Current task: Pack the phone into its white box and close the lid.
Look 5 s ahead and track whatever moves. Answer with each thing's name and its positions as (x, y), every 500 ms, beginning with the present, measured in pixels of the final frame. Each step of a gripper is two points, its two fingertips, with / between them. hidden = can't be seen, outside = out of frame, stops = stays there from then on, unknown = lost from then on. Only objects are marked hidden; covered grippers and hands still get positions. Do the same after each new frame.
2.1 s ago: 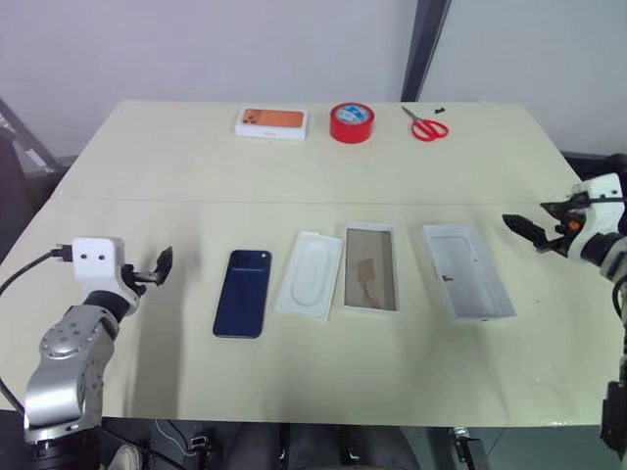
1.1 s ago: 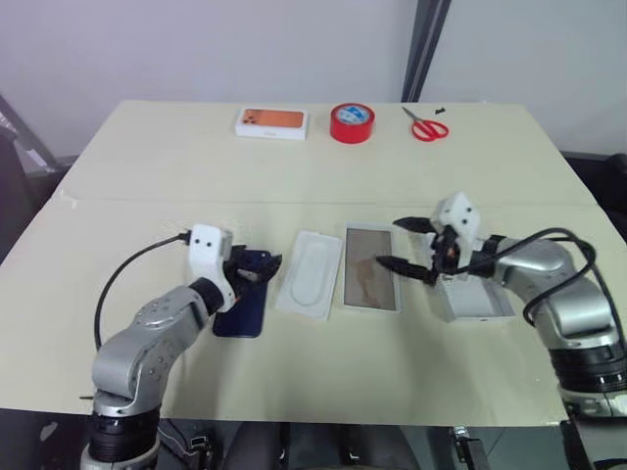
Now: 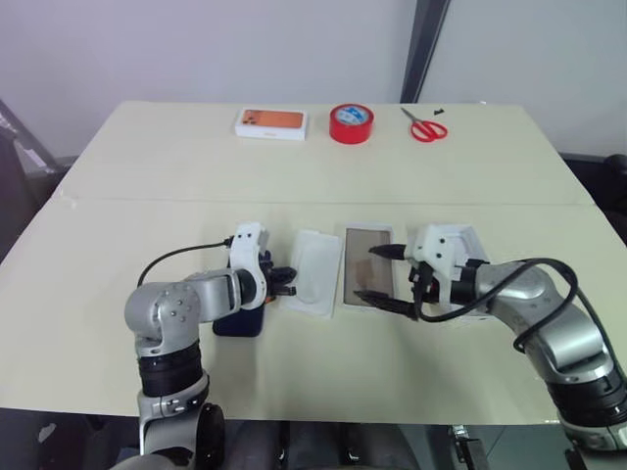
white moulded insert tray: (312, 273) (295, 237) (297, 222) (309, 227) (320, 254) (330, 267) stops
white box base with brown interior: (370, 267) (365, 268) (346, 270) (330, 268) stops
left gripper: (297, 271)/(296, 289) (279, 236)/(275, 247) (279, 223)/(276, 231) (291, 227)/(288, 237) (307, 249)/(300, 262) (315, 246)/(297, 258) (284, 241)/(264, 241) (273, 273)/(248, 255) (267, 287)/(243, 268) (248, 281)/(220, 271) (229, 274)/(198, 275)
right gripper: (353, 292)/(368, 250) (351, 323)/(357, 290) (330, 316)/(334, 303) (327, 320)/(328, 287) (364, 316)/(368, 275) (358, 292)/(362, 260) (345, 252)/(348, 243) (330, 253)/(333, 247) (333, 257)/(336, 251) (309, 266)/(311, 260) (284, 275)/(285, 268)

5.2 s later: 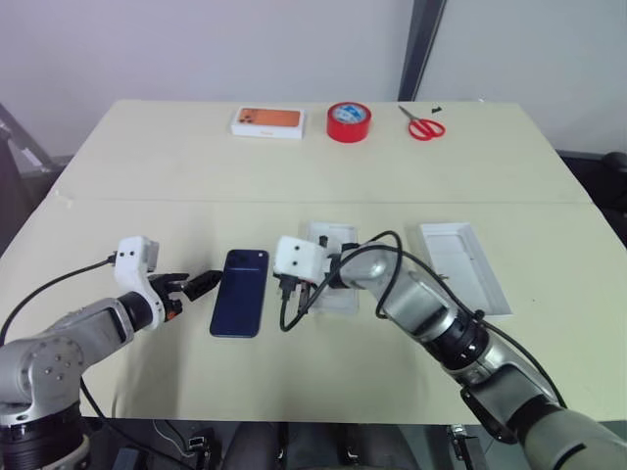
dark blue phone: (241, 294) (242, 292) (244, 289) (243, 290) (248, 286) (255, 277) (297, 270) (330, 266) (329, 267) (333, 268) (336, 268)
left gripper: (222, 272)/(191, 276) (240, 277)/(215, 287) (262, 282)/(234, 295) (263, 284)/(238, 297) (248, 282)/(238, 291) (249, 272)/(242, 282) (298, 261)/(288, 270) (342, 252)/(322, 262) (317, 243)/(294, 248) (295, 253)/(280, 253) (305, 262)/(299, 259)
right gripper: (275, 278)/(276, 271) (271, 285)/(272, 279) (267, 291)/(268, 284) (267, 286)/(268, 279) (283, 272)/(284, 267) (297, 269)/(298, 265) (332, 261)/(333, 258) (361, 256)/(362, 253) (365, 252)/(367, 249) (371, 258)/(373, 255) (365, 271)/(367, 267)

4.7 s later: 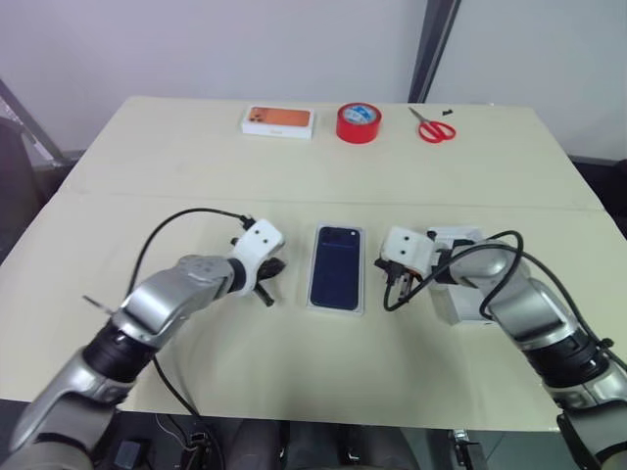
dark blue phone: (336, 268) (356, 278) (395, 297) (395, 297) (395, 297) (395, 297) (395, 297) (395, 297) (395, 297) (395, 297) hidden
white box base with brown interior: (337, 269) (356, 278) (395, 297) (395, 297) (395, 297) (395, 297) (395, 297) (395, 297) (395, 297) (395, 297) hidden
white box lid with blue phone picture: (466, 272) (466, 272) (466, 272) (467, 272) (470, 272) (396, 251) (340, 253) (360, 276) (367, 284) (377, 287) (404, 293)
left gripper: (285, 263)/(278, 260) (325, 273)/(320, 270) (363, 295)/(360, 290) (346, 290)/(344, 284) (342, 299)/(341, 292) (315, 258)/(312, 252) (310, 236)/(306, 231) (363, 267)/(361, 261) (352, 251)/(347, 247) (347, 281)/(345, 277) (369, 290)/(367, 286)
right gripper: (374, 264)/(376, 260) (385, 281)/(387, 276) (425, 299)/(427, 290) (434, 281)/(447, 260) (433, 287)/(443, 287) (386, 265)/(395, 267) (351, 257)/(363, 255) (403, 258)/(416, 249) (418, 261)/(425, 256) (414, 276)/(416, 270) (430, 279)/(433, 275)

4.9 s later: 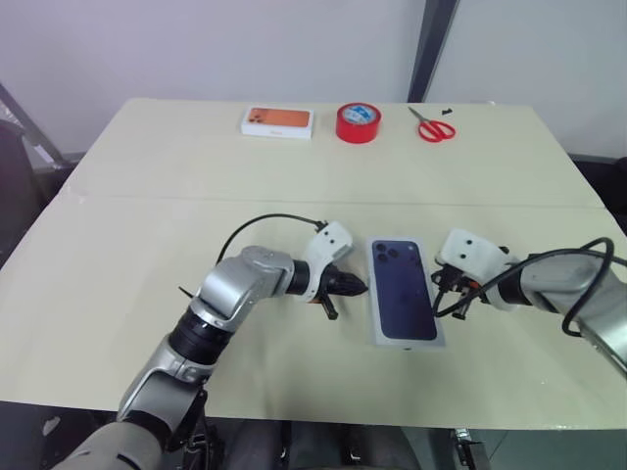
left gripper: (368, 290)/(366, 286) (369, 290)/(367, 286) (364, 282)/(362, 278) (361, 263)/(359, 259) (385, 254)/(383, 250) (368, 240)/(365, 237) (367, 297)/(365, 293) (372, 293)/(370, 289) (375, 289)/(373, 285) (374, 285)/(372, 282) (371, 282)/(369, 279)
right gripper: (430, 278)/(433, 273) (431, 283)/(434, 278) (430, 283)/(433, 279) (436, 287)/(439, 283) (420, 315)/(423, 311) (420, 293)/(423, 289) (432, 303)/(435, 299) (436, 298)/(438, 295) stops

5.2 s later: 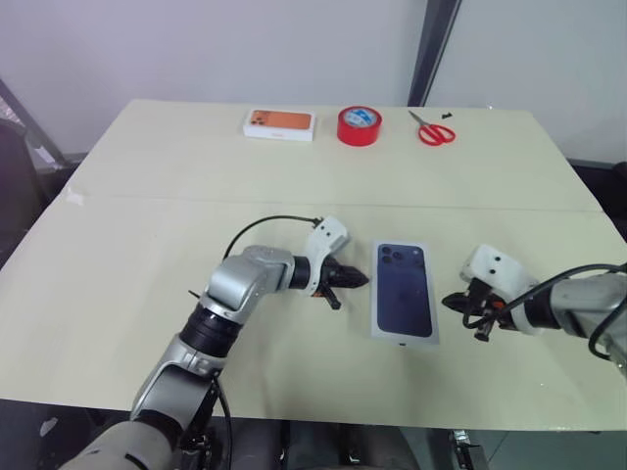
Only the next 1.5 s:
left gripper: (369, 281)/(367, 278) (338, 256)/(335, 253) (296, 236)/(292, 232) (255, 233)/(251, 229)
right gripper: (442, 302)/(444, 299) (451, 274)/(454, 270) (456, 245)/(459, 242) (462, 227)/(465, 223)

